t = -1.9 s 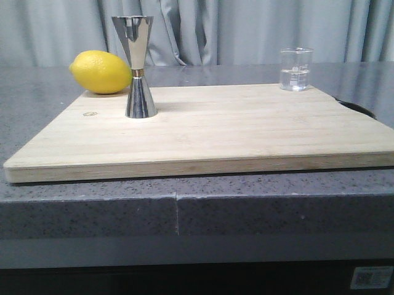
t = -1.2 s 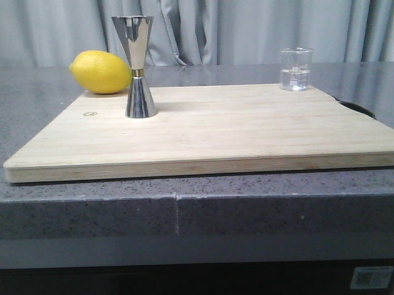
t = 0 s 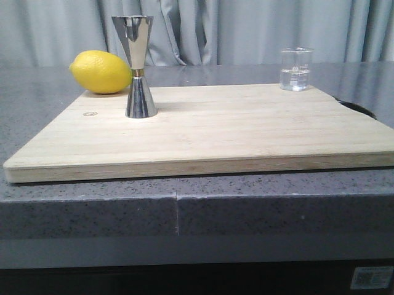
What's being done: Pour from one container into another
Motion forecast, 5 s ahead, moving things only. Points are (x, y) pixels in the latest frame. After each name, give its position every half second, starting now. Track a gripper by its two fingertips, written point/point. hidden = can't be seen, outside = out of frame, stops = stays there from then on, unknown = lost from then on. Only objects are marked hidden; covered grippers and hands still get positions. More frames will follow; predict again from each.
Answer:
robot's left gripper: outside outside outside outside outside outside outside outside/(24, 16) (71, 76)/(90, 78) (90, 68)/(105, 69) (136, 72)/(150, 75)

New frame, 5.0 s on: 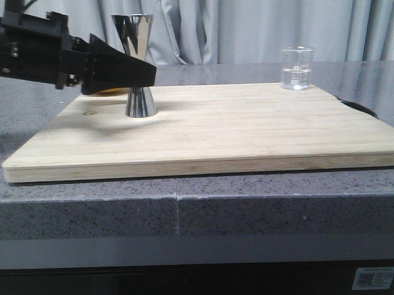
steel double-cone jigger: (137, 66) (137, 66) (137, 65) (139, 62) (156, 61) (170, 46) (173, 36) stops
robot's left gripper: (136, 72)/(150, 75) (150, 76)/(162, 79) (153, 76)/(159, 78) (157, 73)/(160, 73) (179, 76)/(181, 77) (191, 54)/(192, 54) (194, 46)/(196, 47) stops
robot's right gripper: outside outside outside outside outside outside (323, 59)/(374, 50) (296, 60)/(342, 52) (281, 62)/(324, 56) (273, 65)/(314, 60) (276, 66)/(310, 62)

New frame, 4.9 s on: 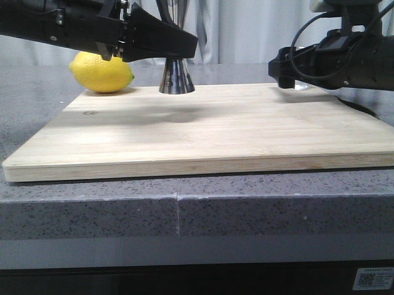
small clear glass beaker: (297, 69) (288, 69) (286, 70) (288, 52) (291, 34) hidden hidden hidden hidden hidden hidden
robot's right gripper: (274, 67)/(313, 62) (269, 67)/(294, 63) (270, 71)/(291, 68) (270, 71)/(291, 68) (276, 37)/(298, 34) outside outside outside outside outside outside

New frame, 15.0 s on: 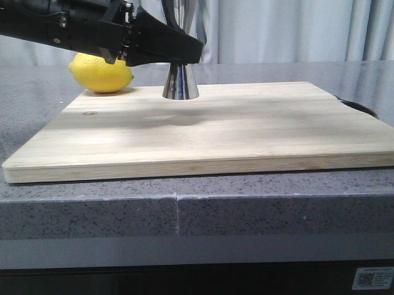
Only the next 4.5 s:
small clear glass beaker: hidden hidden hidden (309, 31) (300, 44) (292, 57) (290, 65) (289, 72) stops
robot's right gripper: outside outside outside (292, 37)/(316, 30) (278, 77)/(300, 73) (274, 59)/(296, 55) (274, 61)/(295, 57) (272, 72)/(293, 68) (270, 76)/(290, 71) (270, 76)/(290, 71)

